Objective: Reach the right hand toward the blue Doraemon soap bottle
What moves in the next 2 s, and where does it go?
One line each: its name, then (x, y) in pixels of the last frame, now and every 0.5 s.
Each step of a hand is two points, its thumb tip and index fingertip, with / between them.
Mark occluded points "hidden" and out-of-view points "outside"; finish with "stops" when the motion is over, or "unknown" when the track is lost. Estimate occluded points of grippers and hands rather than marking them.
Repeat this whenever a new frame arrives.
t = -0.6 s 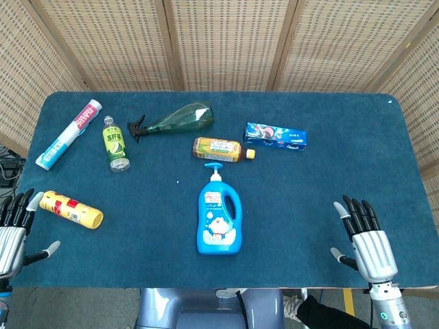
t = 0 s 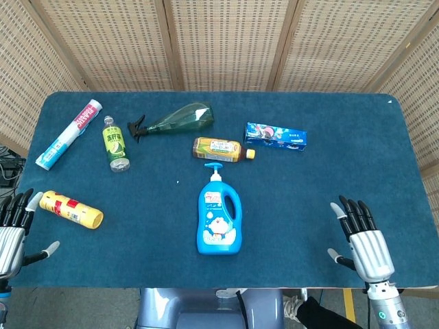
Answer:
right robot hand: (329, 250)/(332, 204) (329, 250)/(331, 204) (305, 234)/(300, 189) (275, 219)/(260, 196) (251, 231)/(236, 213)

